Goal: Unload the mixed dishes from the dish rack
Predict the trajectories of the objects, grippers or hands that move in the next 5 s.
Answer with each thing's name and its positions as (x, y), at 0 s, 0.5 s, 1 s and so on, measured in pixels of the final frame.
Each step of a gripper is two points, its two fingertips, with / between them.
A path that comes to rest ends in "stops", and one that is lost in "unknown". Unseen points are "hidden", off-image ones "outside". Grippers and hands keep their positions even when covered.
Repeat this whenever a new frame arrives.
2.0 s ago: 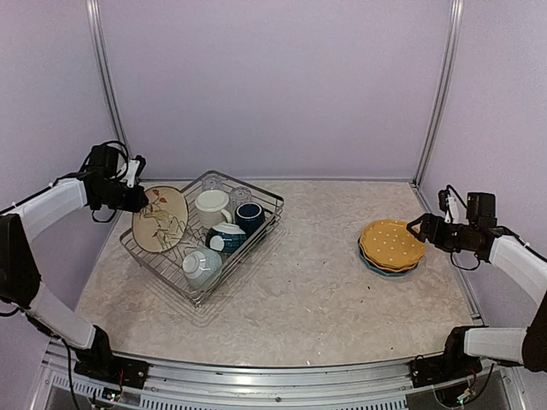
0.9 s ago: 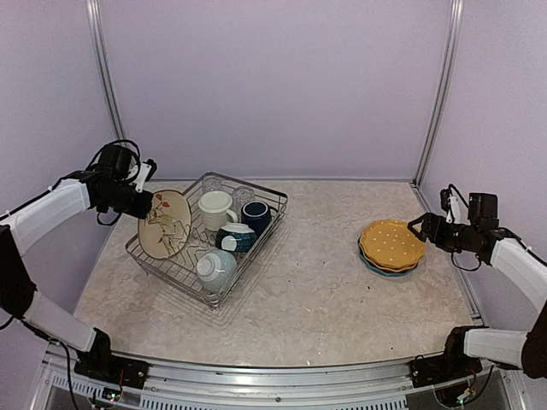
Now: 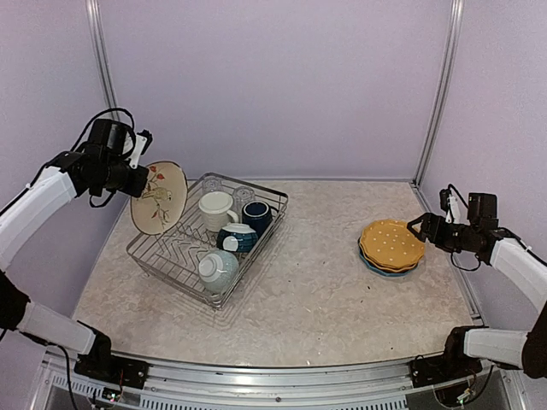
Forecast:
cream plate with bird pattern: (159, 197) (164, 179) (225, 176) (281, 202) (299, 208) (304, 216) (363, 211) (378, 221) (390, 232) (394, 238) (393, 238)
robot's left gripper: (142, 179)/(143, 180) (140, 161)/(142, 161) (190, 164)/(191, 164) (256, 198)/(257, 197) (269, 198)/(270, 197) (269, 191)/(280, 180) (250, 184)/(267, 171) (200, 143)/(223, 138) (187, 163)/(213, 159) (183, 182)/(211, 177) (183, 205)/(212, 198)
robot's right gripper: (408, 225)/(426, 234) (400, 227)/(419, 236) (347, 213)/(361, 225) (324, 203)/(334, 214) (326, 214)/(330, 218) (333, 222)/(333, 222) (385, 218)/(386, 219) (419, 244)/(419, 245) (418, 244)/(419, 246) (417, 239)/(424, 248) (422, 226)/(441, 243)

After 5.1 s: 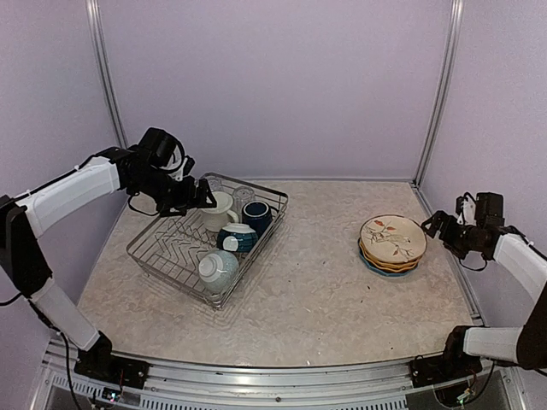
clear drinking glass: (212, 189) (212, 189) (212, 190) (212, 191) (212, 187) (211, 160) (240, 170) (291, 185) (312, 197) (322, 196) (346, 198)
robot's left gripper: (187, 212)/(215, 205) (193, 183)/(221, 176) (197, 181)/(224, 178) (203, 187)/(223, 186) (203, 183)/(221, 182) (193, 139)/(213, 135) (223, 166)/(234, 153) (278, 177)/(284, 168) (295, 188)/(302, 184) (290, 196)/(305, 196) (240, 186)/(263, 184)
robot's right gripper: (423, 225)/(445, 242) (427, 218)/(448, 234) (418, 216)/(436, 229) (417, 216)/(434, 230) (419, 213)/(435, 228) (411, 211)/(426, 226) (352, 207)/(363, 220) (323, 188)/(324, 205) (324, 186)/(322, 194) (329, 189)/(329, 190) (351, 184)/(353, 184)

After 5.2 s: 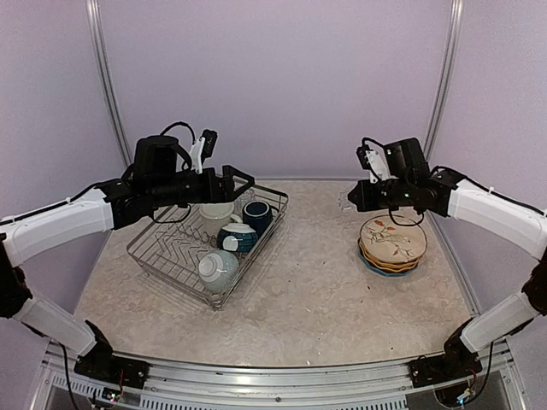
clear drinking glass: (355, 199) (346, 224) (344, 231) stops
clear drinking glass: (243, 200) (243, 200) (243, 200) (243, 200) (243, 200) (243, 201) (242, 189) (256, 176) (278, 170) (295, 168) (305, 171)
robot's left gripper: (227, 183)/(252, 180) (193, 189)/(221, 183) (195, 192)/(225, 185) (213, 182)/(242, 179) (231, 181)/(258, 183) (234, 196)/(253, 200) (236, 191)/(254, 195) (226, 147)/(246, 150) (239, 157)/(254, 151) (287, 153)/(296, 152) (297, 162)/(305, 162)
robot's right gripper: (350, 197)/(351, 197) (332, 227)/(333, 227) (330, 237)/(340, 232) (336, 220)/(355, 212) (347, 233)/(367, 226) (348, 231)/(369, 225) (349, 232)/(370, 227) (343, 227)/(363, 224) (313, 188)/(326, 193) (319, 170)/(317, 178) (326, 168)/(322, 173)

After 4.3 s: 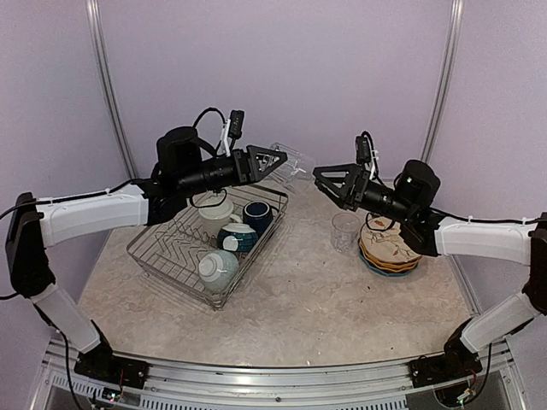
clear drinking glass: (291, 167) (301, 170) (311, 173) (321, 181) (332, 195) (344, 209) (349, 217) stops
robot's left gripper: (274, 160)/(284, 156) (294, 163)/(303, 162) (299, 163)/(306, 162) (271, 183)/(291, 182) (207, 150)/(234, 150) (194, 153)/(223, 156) (199, 162)/(228, 166) (203, 176)/(233, 179) (200, 202)/(230, 203) (198, 222)/(229, 219) (206, 239)/(237, 238)
robot's right gripper: (314, 172)/(315, 182) (323, 171)/(320, 178) (327, 169)/(327, 169) (331, 175)/(332, 175) (346, 181)/(347, 181) (347, 208)/(348, 208) (342, 212)/(343, 212) (338, 219)/(340, 219) (331, 222)/(346, 215) (334, 208)/(356, 200) (340, 213)/(364, 204)

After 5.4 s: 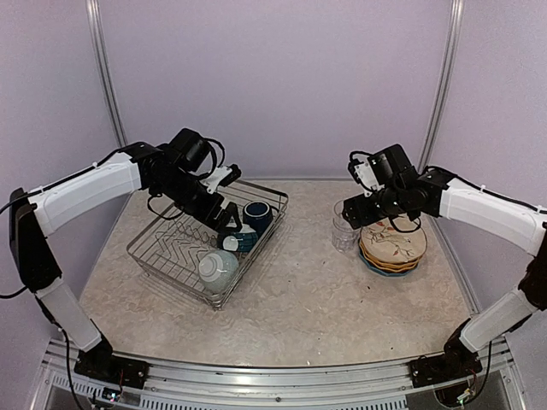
dark teal bowl with white inside: (237, 237) (237, 237) (237, 237) (237, 237) (238, 237) (239, 236) (239, 234) (238, 231) (236, 226) (239, 229) (242, 230)
robot's left gripper: (215, 216)/(240, 229) (226, 198)/(231, 224) (240, 218)/(241, 245) (243, 225)/(241, 254) (244, 227)/(241, 254) (245, 225)/(242, 249) (242, 223)/(241, 247) (236, 221)/(238, 246) (231, 215)/(236, 239) (232, 205)/(234, 211) (216, 189)/(232, 202)
robot's right gripper: (343, 215)/(368, 206) (354, 207)/(382, 199) (355, 209)/(382, 201) (355, 209)/(382, 202) (353, 212)/(380, 205) (353, 214)/(380, 208) (352, 212)/(379, 206) (349, 212)/(376, 206) (345, 215)/(372, 209) (336, 209)/(363, 203) (330, 208)/(358, 203)

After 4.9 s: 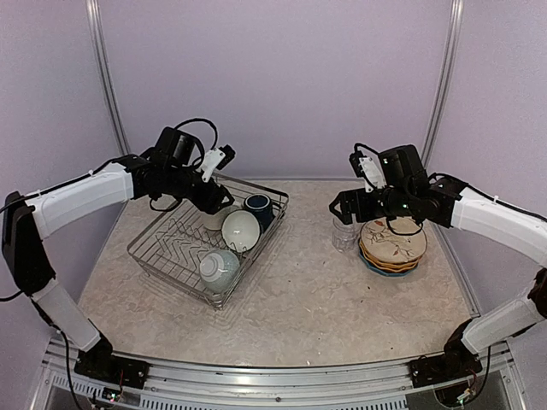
dark teal bowl with white inside: (241, 231) (244, 229) (244, 228) (244, 226) (242, 205) (256, 204) (277, 225) (284, 239) (297, 248) (322, 263) (347, 277)
robot's left gripper: (216, 189)/(232, 202) (219, 219)/(237, 218) (228, 226)/(238, 226) (228, 231)/(229, 231) (224, 219)/(226, 219) (241, 197)/(243, 197) (262, 231)/(264, 231) (263, 239)/(266, 239) (256, 243)/(277, 245) (230, 205)/(258, 203) (214, 234)/(241, 232)
robot's right gripper: (330, 208)/(358, 203) (330, 210)/(358, 204) (330, 212)/(358, 207) (330, 212)/(358, 207) (325, 213)/(354, 208) (301, 193)/(327, 194) (295, 226)/(321, 223) (300, 236)/(306, 235) (315, 248)/(317, 248) (357, 283)/(359, 282) (377, 285)/(379, 284)

